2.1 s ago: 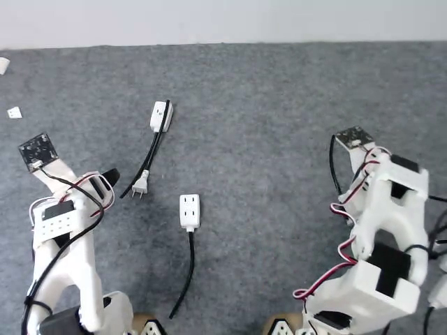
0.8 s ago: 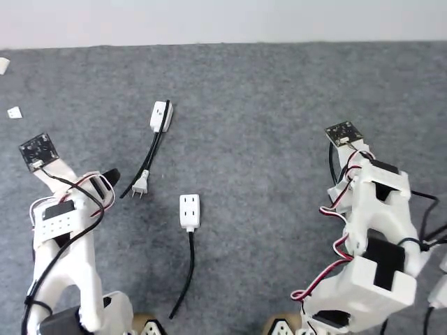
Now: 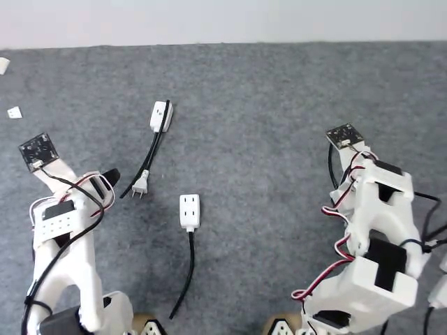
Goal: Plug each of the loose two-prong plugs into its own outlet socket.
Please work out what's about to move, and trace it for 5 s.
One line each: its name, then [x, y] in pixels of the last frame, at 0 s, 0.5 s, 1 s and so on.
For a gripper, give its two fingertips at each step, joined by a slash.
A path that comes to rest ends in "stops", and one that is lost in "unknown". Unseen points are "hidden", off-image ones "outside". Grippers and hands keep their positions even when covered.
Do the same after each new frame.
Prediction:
white two-prong plug with black cord: [152, 154] [152, 154] [148, 158] [137, 166] stops
white two-prong plug with black cord: [337, 181] [337, 181] [316, 178] [216, 176] [179, 176] [166, 175] hidden hidden hidden [196, 164] [185, 159]
left gripper: [78, 198]/[118, 171] [79, 198]/[119, 170] [94, 195]/[134, 184] [113, 211]/[155, 218] [121, 218]/[163, 233] [129, 226]/[169, 249] [136, 229]/[173, 254] [132, 222]/[170, 241] [122, 212]/[163, 219] [114, 204]/[157, 202] [114, 206]/[158, 205]
right gripper: [344, 212]/[354, 207] [345, 213]/[355, 208] [328, 214]/[339, 207] [240, 215]/[249, 205] [204, 214]/[213, 205] [187, 213]/[195, 204] [184, 211]/[193, 203] [184, 208]/[193, 201] [184, 205]/[194, 199] stops

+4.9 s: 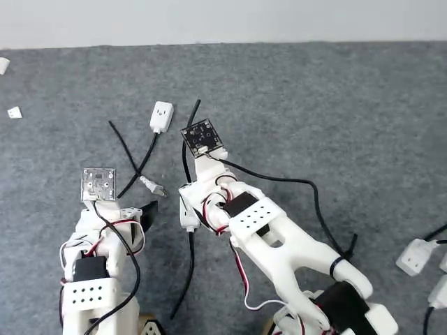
white two-prong plug with black cord: [188, 157] [175, 166] [172, 178] hidden [199, 175] [197, 173] [197, 174] [194, 182] [210, 178] [203, 174] [196, 170]
left gripper: [114, 204]/[157, 202] [116, 210]/[160, 216] [134, 230]/[168, 258] [139, 238]/[168, 269] [126, 213]/[169, 222] [123, 209]/[166, 214] [122, 209]/[165, 214] [119, 210]/[163, 213] [119, 210]/[162, 213] [112, 209]/[154, 209] [104, 208]/[147, 204]
right gripper: [186, 203]/[197, 198] [186, 208]/[196, 200] [190, 211]/[199, 202] [190, 211]/[199, 202] [184, 202]/[195, 196] [184, 202]/[195, 196] [185, 204]/[196, 199] [185, 209]/[196, 204] [184, 216]/[195, 211] [182, 216]/[193, 210] [179, 216]/[190, 210]

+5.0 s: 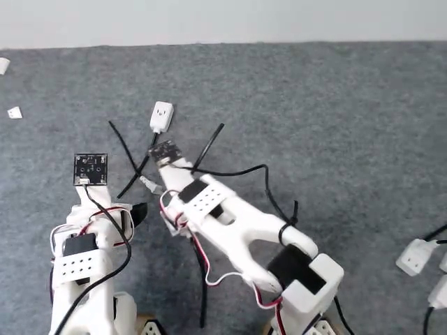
white two-prong plug with black cord: [196, 170] [289, 152] [383, 146] hidden hidden hidden [426, 232] stops
white outlet socket with black cord: [193, 245] [265, 233] [331, 228] hidden hidden hidden [390, 271] stops
left gripper: [104, 208]/[147, 204] [104, 208]/[147, 204] [104, 208]/[147, 204] [104, 208]/[147, 204] [104, 207]/[146, 203] [102, 200]/[145, 195] [101, 195]/[142, 187] [96, 199]/[133, 192] [105, 193]/[132, 191] [115, 187]/[131, 191] [123, 185]/[132, 188]
right gripper: [179, 216]/[190, 210] [260, 202]/[271, 200] [368, 213]/[378, 216] [406, 236]/[418, 245] [399, 232]/[417, 245] [382, 230]/[403, 239] [327, 235]/[352, 234] [322, 232]/[346, 230] stops

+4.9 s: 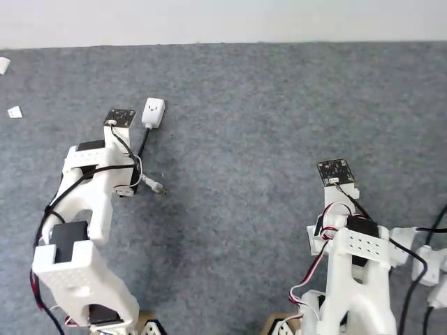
white two-prong plug with black cord: [136, 165] [132, 165] [124, 148] [142, 153] stops
white outlet socket with black cord: [145, 137] [139, 139] [128, 143] [115, 208] hidden hidden [216, 248] [213, 239] [203, 224] [189, 224] [176, 222]
left gripper: [124, 186]/[132, 188] [121, 183]/[128, 185] [109, 158]/[116, 160] [93, 146]/[102, 147] [121, 153]/[130, 155] [185, 185]/[192, 190] [215, 227]/[221, 233] [203, 218]/[209, 224] [177, 198]/[183, 202] [155, 199]/[161, 203] [143, 196]/[150, 199]

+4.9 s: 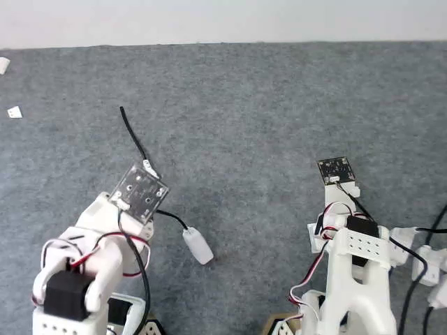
white outlet socket with black cord: [178, 229] [171, 202] [168, 151] [178, 116] [169, 145] [150, 168] [140, 196] [141, 201] stops
left gripper: [140, 207]/[147, 210] [151, 166]/[158, 169] [163, 115]/[171, 118] [167, 90]/[175, 92] [137, 137]/[144, 137] [108, 179]/[116, 177] [91, 223]/[98, 219] [86, 236]/[121, 220] [69, 237]/[117, 212] [95, 196]/[135, 199] [120, 180]/[153, 196]

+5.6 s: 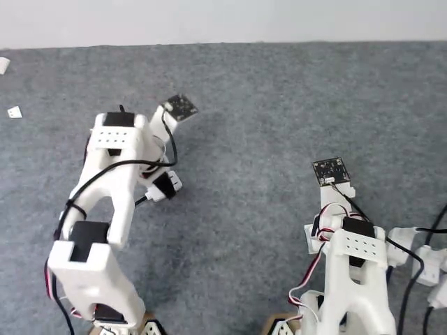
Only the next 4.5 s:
white outlet socket with black cord: [141, 201] [141, 200] [152, 207] [149, 223] [128, 230] [103, 230] [84, 232] [79, 231] stops
left gripper: [145, 172]/[172, 197] [151, 175]/[172, 195] [159, 183]/[179, 196] [145, 196]/[168, 201] [115, 203]/[138, 202] [83, 208]/[104, 200] [60, 213]/[80, 200] [54, 214]/[74, 200] stops
right gripper: [319, 232]/[343, 230] [319, 232]/[343, 230] [319, 232]/[343, 230] [319, 232]/[343, 230] [285, 226]/[308, 220] [229, 215]/[249, 205] [172, 185]/[191, 175] [142, 171]/[160, 164] stops

